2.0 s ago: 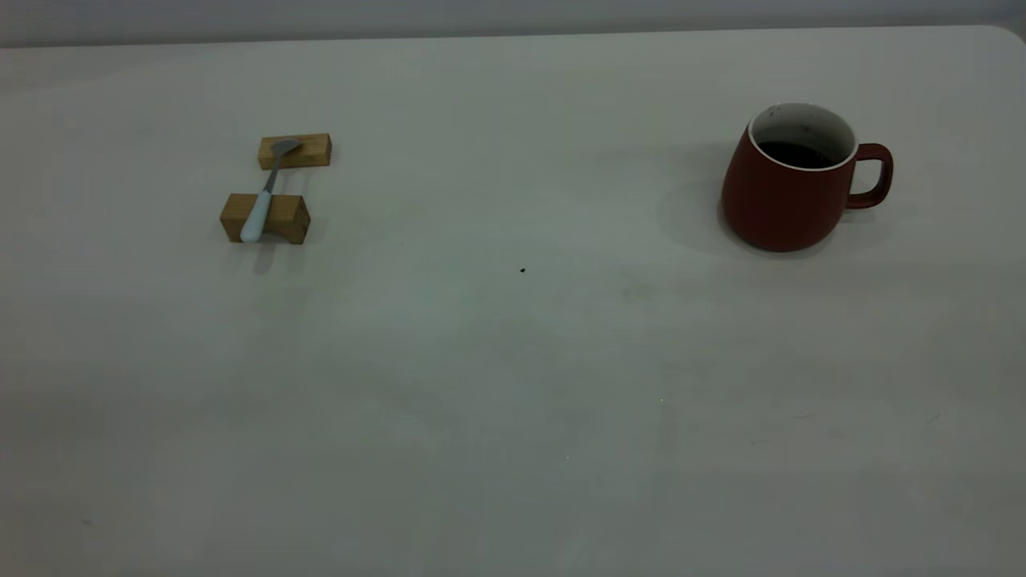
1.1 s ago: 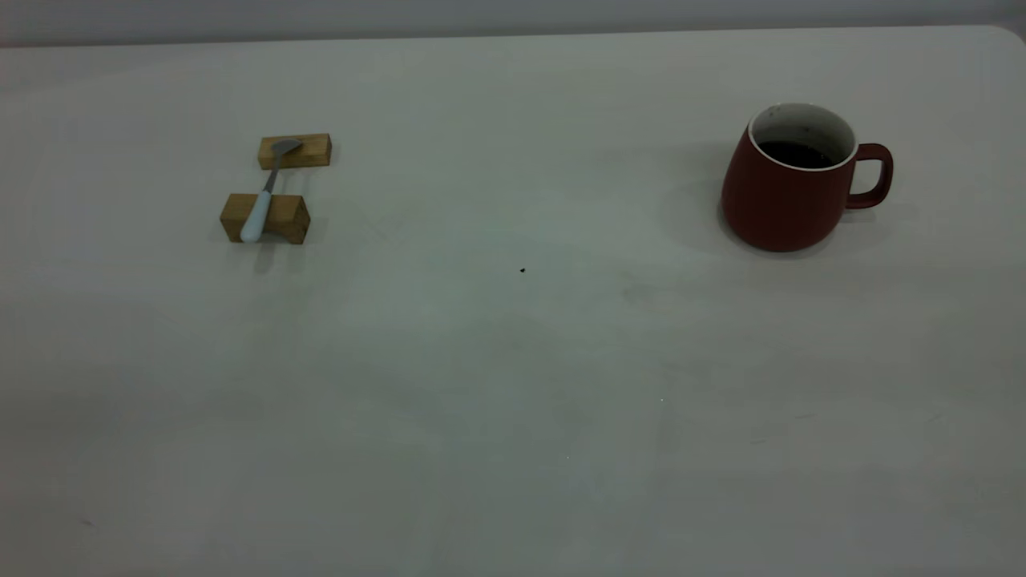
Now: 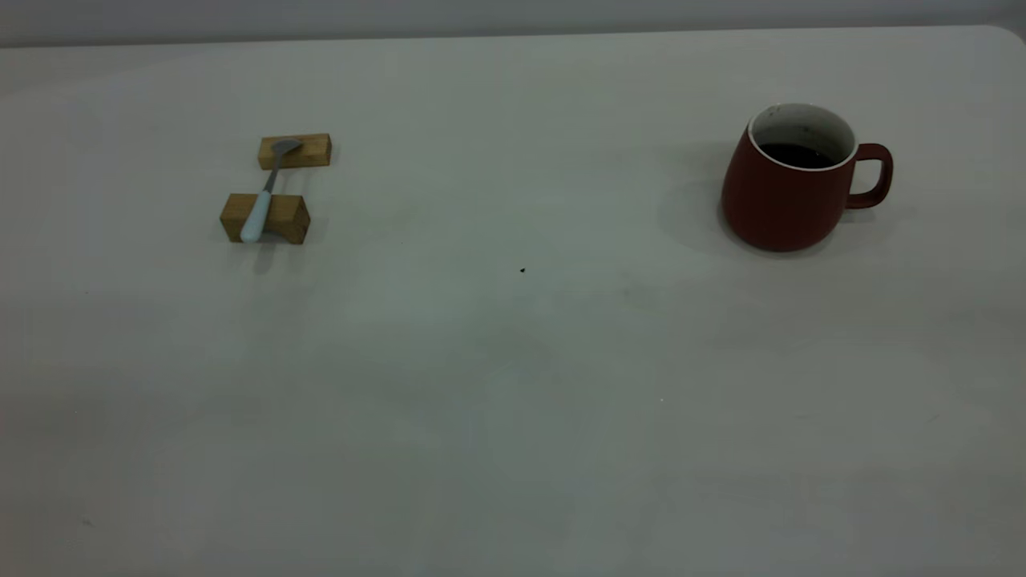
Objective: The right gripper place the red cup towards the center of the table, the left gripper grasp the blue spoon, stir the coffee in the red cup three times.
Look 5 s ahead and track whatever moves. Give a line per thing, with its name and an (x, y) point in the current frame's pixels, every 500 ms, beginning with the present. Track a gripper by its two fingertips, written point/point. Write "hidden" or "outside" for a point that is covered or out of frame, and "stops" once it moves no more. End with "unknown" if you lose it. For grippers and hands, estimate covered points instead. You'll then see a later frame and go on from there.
red cup: (798, 178) (798, 178) (798, 178) (798, 178) (793, 179) (732, 189) (671, 200) (606, 205) (573, 204) stops
robot's right gripper: outside outside (975, 174)/(995, 105) (915, 185)/(913, 123) (872, 196)/(866, 140) (827, 211)/(819, 156) (739, 223)/(733, 169) (650, 229)/(652, 174) (615, 221)/(628, 170) outside outside

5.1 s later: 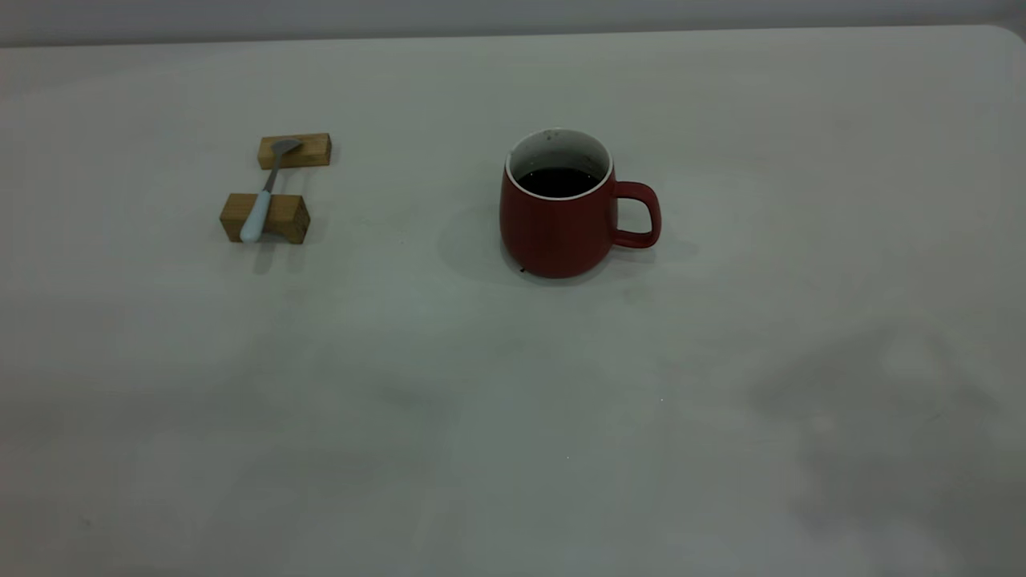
blue-handled spoon: (268, 192) (268, 192) (268, 192) (268, 192) (268, 192) (268, 192) (268, 192) (268, 192) (268, 192) (268, 192) (288, 167)
robot's left gripper: outside outside outside outside outside outside outside (5, 99)/(101, 88) (179, 196)/(254, 193) (222, 236)/(287, 233) (259, 239)/(275, 238)

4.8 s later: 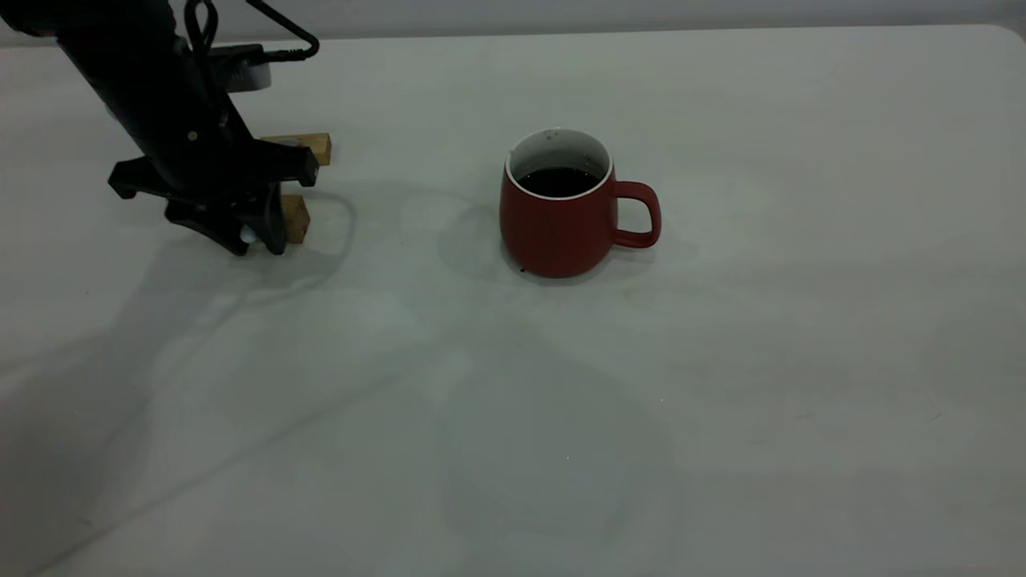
blue-handled spoon: (268, 192) (332, 112) hidden (600, 38) (578, 84) (562, 141) (556, 148) (551, 153) (546, 157) (541, 161) (564, 155)
robot's left gripper: (247, 246)/(284, 244) (308, 155)/(325, 147) outside outside outside (615, 79)/(614, 67) (610, 94)/(609, 87) (596, 107)/(599, 92) (630, 60)/(631, 51) (590, 125)/(592, 117) (611, 91)/(613, 81)

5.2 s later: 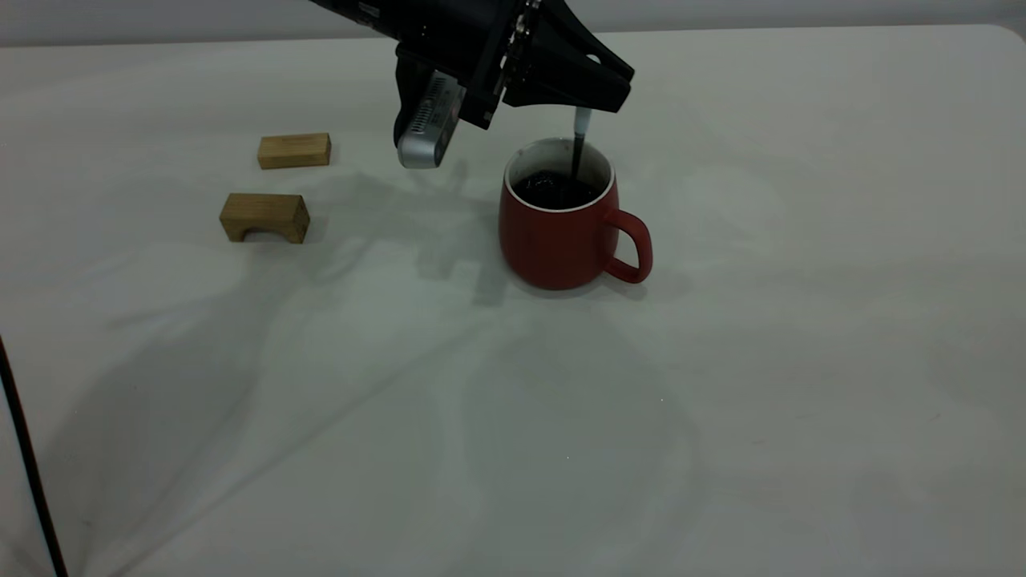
blue-handled spoon: (579, 151) (551, 179) (550, 178) (548, 176) (564, 183) (587, 194) stops
robot's left gripper: (628, 97)/(630, 88) (595, 133)/(599, 125) (624, 92)/(627, 81) (591, 138)/(597, 128) (582, 153)/(599, 122) (458, 76)/(515, 22) outside outside outside outside outside

